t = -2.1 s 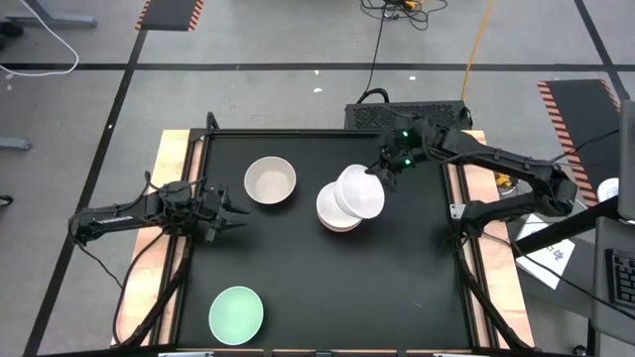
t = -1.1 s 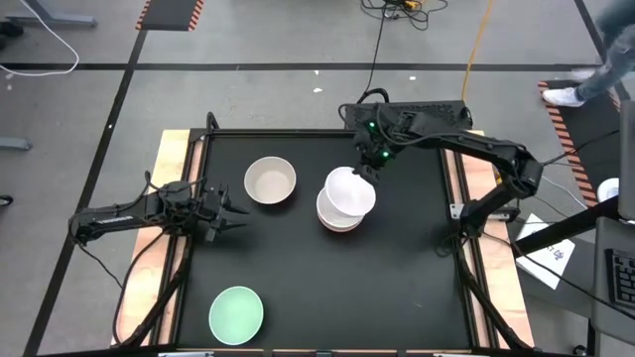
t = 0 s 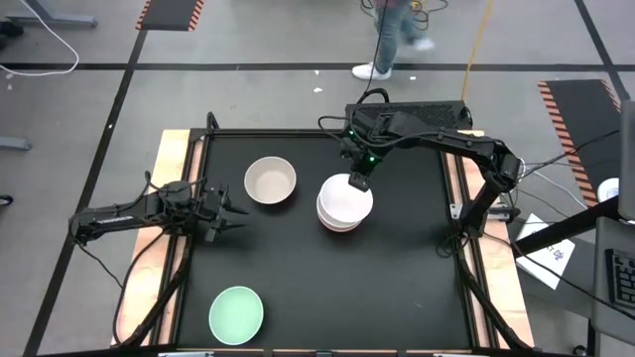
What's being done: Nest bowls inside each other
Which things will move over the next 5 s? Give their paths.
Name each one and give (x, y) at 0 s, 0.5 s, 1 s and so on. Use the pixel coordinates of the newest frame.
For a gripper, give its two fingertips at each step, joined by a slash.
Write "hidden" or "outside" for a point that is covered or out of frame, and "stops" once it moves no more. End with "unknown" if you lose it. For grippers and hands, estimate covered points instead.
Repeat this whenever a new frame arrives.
white bowl: (346, 198) (342, 201) (341, 203) (340, 204) (339, 206) (339, 207) stops
right gripper: (353, 176)/(350, 180) (350, 178)/(347, 183) (350, 180)/(347, 185) (349, 181)/(346, 187) (348, 183)/(345, 189) (349, 185)/(346, 191) (349, 186)/(346, 192) (349, 187)/(346, 193) (349, 186)/(345, 194) (346, 185)/(342, 198) (345, 180)/(347, 193)

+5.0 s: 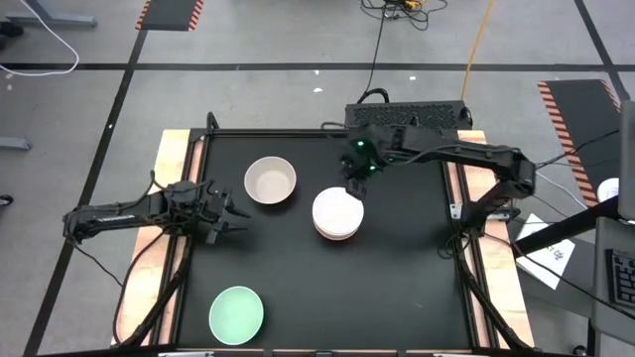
left gripper: (251, 217)/(248, 229) (251, 218)/(248, 230) (251, 219)/(248, 231) (251, 219)/(248, 231) (251, 219)/(248, 231) (251, 217)/(248, 229) (250, 206)/(247, 218) (248, 195)/(246, 207) (256, 186)/(256, 197) (266, 177)/(268, 187) (268, 176)/(272, 186)
right gripper: (345, 180)/(347, 193) (364, 189)/(365, 200) (383, 197)/(383, 206) (395, 209)/(396, 218) (397, 211)/(398, 220) (395, 213)/(396, 222) stops

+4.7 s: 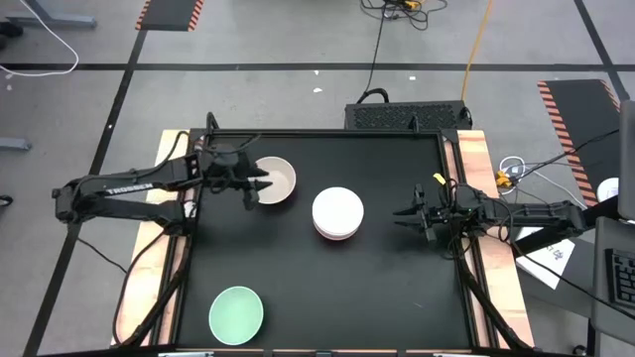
beige bowl: (270, 180) (270, 180) (270, 180) (270, 180) (270, 180) (270, 180) (270, 179) (270, 175) (274, 174) (280, 174) (284, 175)
left gripper: (270, 174)/(273, 183) (267, 178)/(272, 188) (265, 182)/(271, 192) (262, 185)/(268, 195) (261, 188)/(265, 198) (260, 190)/(262, 200) (260, 194)/(261, 199) (261, 192)/(262, 196) (265, 189)/(266, 193) (280, 189)/(281, 193) (277, 193)/(279, 197)

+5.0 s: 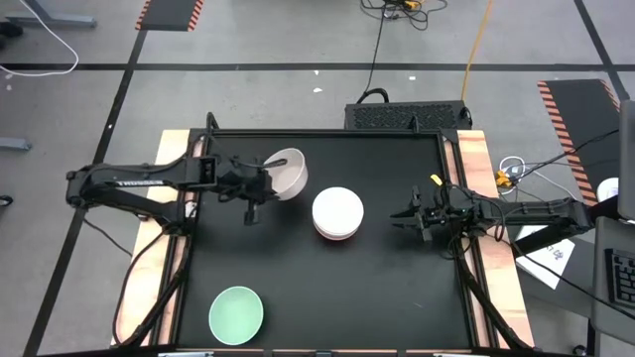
beige bowl: (284, 175) (282, 178) (279, 181) (282, 184) (286, 187) (296, 189) (319, 190) (334, 194) (338, 199) (338, 201) (330, 197)
left gripper: (277, 193)/(279, 197) (272, 197)/(274, 201) (267, 201)/(270, 205) (266, 205)/(269, 210) (268, 208)/(271, 213) (276, 209)/(279, 214) (298, 208)/(301, 213) (317, 209)/(320, 215) (322, 214)/(325, 220) (322, 217)/(323, 223) (316, 213)/(316, 219)

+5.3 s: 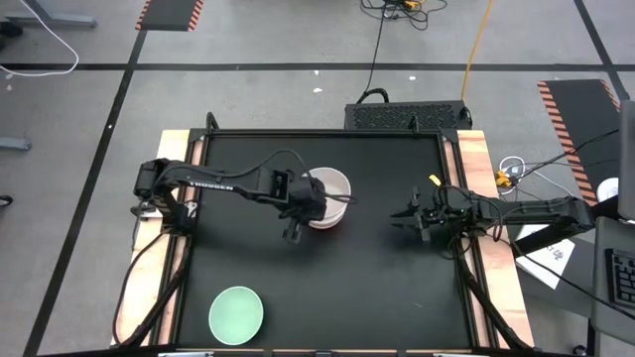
white bowl: (322, 201) (312, 201) (306, 209) (307, 216) stops
beige bowl: (324, 194) (313, 195) (306, 204) (307, 211) stops
white and pink nested bowls: (322, 205) (312, 206) (306, 213) (307, 220) stops
left gripper: (312, 211)/(312, 217) (301, 212)/(300, 218) (295, 219)/(294, 225) (295, 226)/(294, 232) (298, 226)/(296, 234) (301, 224)/(296, 236) (301, 223)/(296, 237) (301, 221)/(299, 237) (298, 210)/(299, 227) (288, 192)/(291, 211) (280, 179)/(279, 199)

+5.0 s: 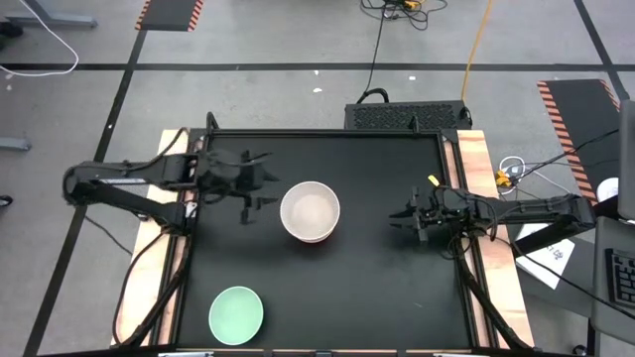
left gripper: (280, 179)/(279, 199) (264, 191)/(264, 209) (263, 203)/(259, 221) (256, 201)/(253, 219) (252, 200)/(251, 217) (253, 202)/(252, 219) stops
right gripper: (388, 216)/(389, 225) (388, 215)/(389, 224) (388, 215)/(389, 224) (388, 215)/(389, 224) (388, 215)/(389, 224) (388, 215)/(389, 224) (388, 215)/(389, 224) (375, 210)/(376, 219) (361, 205)/(363, 215) (348, 200)/(350, 210) (333, 199)/(335, 208)

